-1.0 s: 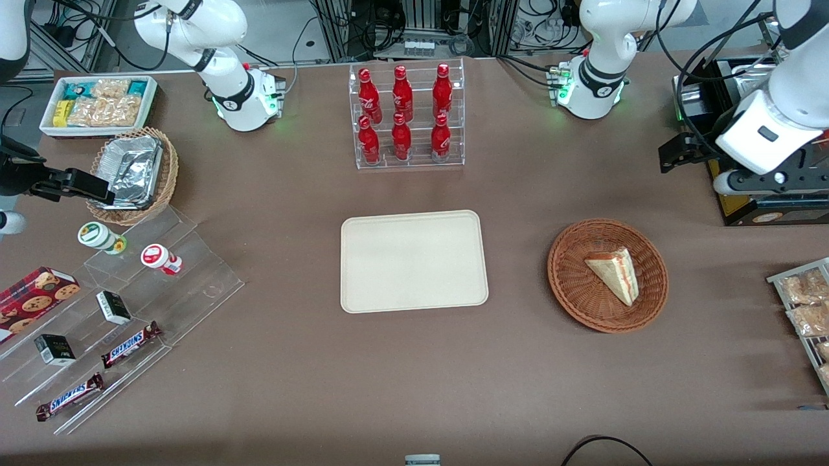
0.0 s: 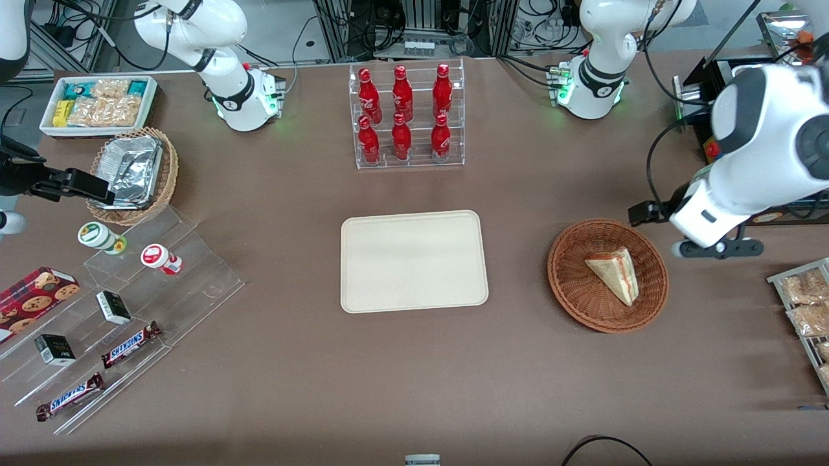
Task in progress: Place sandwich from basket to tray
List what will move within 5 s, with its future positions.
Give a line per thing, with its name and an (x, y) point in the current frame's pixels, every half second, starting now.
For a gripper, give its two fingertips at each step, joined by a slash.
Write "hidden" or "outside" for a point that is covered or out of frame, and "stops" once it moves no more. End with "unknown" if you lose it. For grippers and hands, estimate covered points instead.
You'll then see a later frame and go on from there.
triangular sandwich: (615, 274) (615, 274) (615, 274) (615, 274) (615, 274) (615, 274) (615, 274) (616, 271) (557, 271) (487, 270) (433, 265)
gripper: (635, 222)/(680, 220) (613, 250)/(653, 248) (617, 265)/(651, 252) (615, 270)/(642, 249) (612, 270)/(638, 250) (605, 273)/(630, 252) (605, 272)/(622, 258) (613, 264)/(621, 259) (557, 250)/(563, 248) (481, 245)/(488, 245) (422, 241)/(427, 240)

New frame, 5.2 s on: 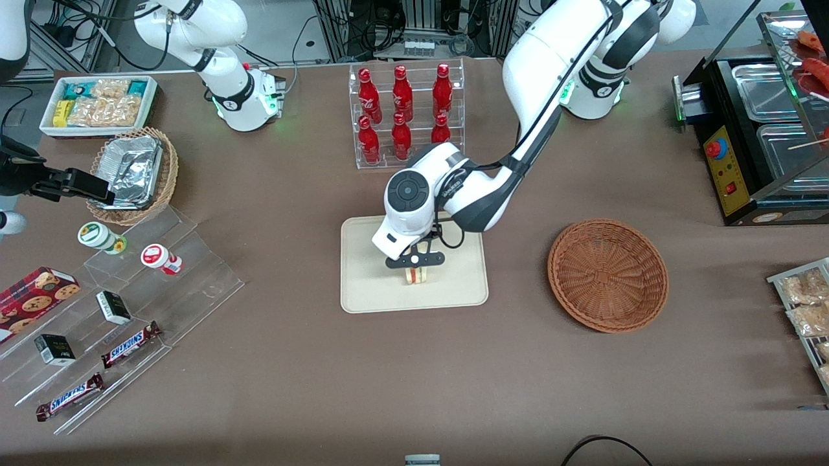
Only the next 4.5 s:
gripper: (412, 242)/(417, 242) (409, 245)/(415, 244) (408, 248)/(413, 247) (409, 250)/(416, 248) (397, 252)/(428, 246) (404, 242)/(443, 237) (482, 249)/(526, 247) (549, 240)/(595, 238) (603, 216)/(651, 217) (648, 185)/(700, 187)

